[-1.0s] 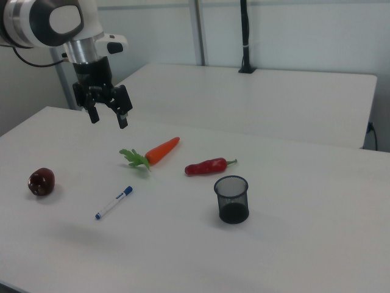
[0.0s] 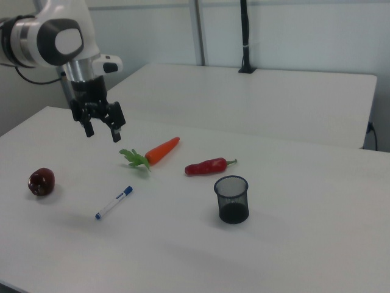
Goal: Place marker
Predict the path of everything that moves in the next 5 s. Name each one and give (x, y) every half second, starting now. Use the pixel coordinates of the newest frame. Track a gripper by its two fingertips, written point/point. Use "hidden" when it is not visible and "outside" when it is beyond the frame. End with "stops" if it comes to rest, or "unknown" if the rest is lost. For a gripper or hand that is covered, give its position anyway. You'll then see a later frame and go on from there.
white marker with blue cap: (114, 203) (114, 203) (114, 203) (114, 203) (113, 200) (110, 192) (118, 178) (144, 156) (192, 150) (245, 151) (240, 162)
gripper: (117, 140)/(93, 136) (119, 165)/(96, 160) (127, 184)/(105, 180) (128, 197)/(115, 194) (124, 198)/(119, 197) (122, 194)/(119, 193) (114, 167)/(110, 166) (147, 144)/(143, 143) (217, 137)/(213, 136) (254, 142)/(250, 140) (248, 159)/(244, 158)

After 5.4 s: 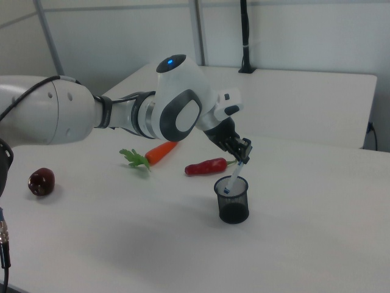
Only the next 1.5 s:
white marker with blue cap: (237, 170) (235, 193) stops
gripper: (247, 161)/(242, 159) (253, 161)/(234, 155) (236, 154)/(213, 147) (176, 138)/(154, 135)

